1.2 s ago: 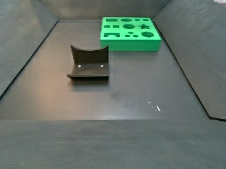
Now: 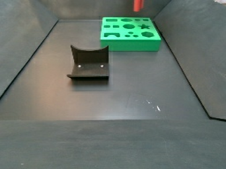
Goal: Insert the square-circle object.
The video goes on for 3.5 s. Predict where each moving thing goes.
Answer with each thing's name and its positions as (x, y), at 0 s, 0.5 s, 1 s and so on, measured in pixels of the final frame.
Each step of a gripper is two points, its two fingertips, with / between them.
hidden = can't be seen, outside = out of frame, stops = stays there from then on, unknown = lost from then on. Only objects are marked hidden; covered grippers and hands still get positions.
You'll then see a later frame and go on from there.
red square-circle peg: (139, 1) (142, 3) (144, 5) (146, 6) (146, 7) (145, 9) (143, 12) (142, 11)
robot gripper: outside outside outside (146, 1)/(145, 0) (146, 3)/(145, 1) (144, 6)/(144, 4) (143, 10)/(142, 8) (142, 10)/(141, 8)

